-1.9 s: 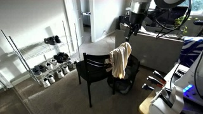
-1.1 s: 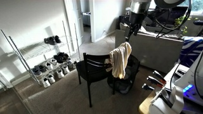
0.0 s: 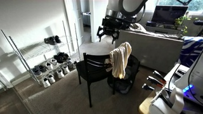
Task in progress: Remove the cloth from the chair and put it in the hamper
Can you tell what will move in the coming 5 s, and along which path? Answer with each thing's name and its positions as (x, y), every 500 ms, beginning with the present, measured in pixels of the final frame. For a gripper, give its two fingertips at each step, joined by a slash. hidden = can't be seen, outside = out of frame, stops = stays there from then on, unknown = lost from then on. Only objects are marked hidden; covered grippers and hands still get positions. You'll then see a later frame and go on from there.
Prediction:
gripper: (112, 43)/(100, 41) (115, 44)/(105, 41) (117, 48)/(109, 44) (118, 48)/(113, 42) (125, 48)/(120, 42) (126, 48)/(121, 42) (126, 47)/(120, 41) (124, 50)/(119, 44) (122, 50)/(118, 47) (121, 50)/(120, 49) (120, 41)/(120, 41)

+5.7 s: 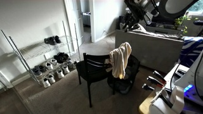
beige cloth: (119, 59) (119, 59) (119, 59) (119, 59) (120, 59) (120, 58) (122, 53) (125, 47) (131, 40) (139, 38) (141, 34)
gripper: (125, 32)/(123, 29) (126, 43)/(121, 37) (123, 49)/(118, 44) (120, 49)/(117, 47) (118, 49)/(118, 49) (119, 42)/(119, 42) (124, 36)/(124, 36) (127, 29)/(127, 29) (135, 22)/(135, 22) (140, 20)/(140, 20) (144, 16)/(144, 16)

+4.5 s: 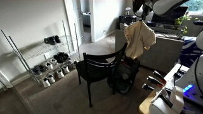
beige cloth: (139, 38) (141, 34) (142, 32) (141, 30) (140, 29) (139, 30) (136, 33) (138, 34) (138, 35) (135, 36) (133, 37)
gripper: (140, 21)/(140, 20) (143, 17)/(143, 17) (146, 12)/(146, 12) (143, 12)/(143, 12) (144, 10)/(144, 10) (143, 12)/(143, 12) (140, 16)/(140, 16) (141, 17)/(141, 17) (140, 20)/(140, 19) (138, 19)/(138, 19) (135, 21)/(135, 21)

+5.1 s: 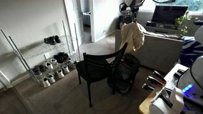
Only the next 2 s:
beige cloth: (132, 37) (131, 59) (129, 64) stops
gripper: (135, 22)/(135, 22) (134, 22)/(135, 21) (133, 25)/(136, 21) (131, 27)/(134, 22) (131, 27)/(134, 22)

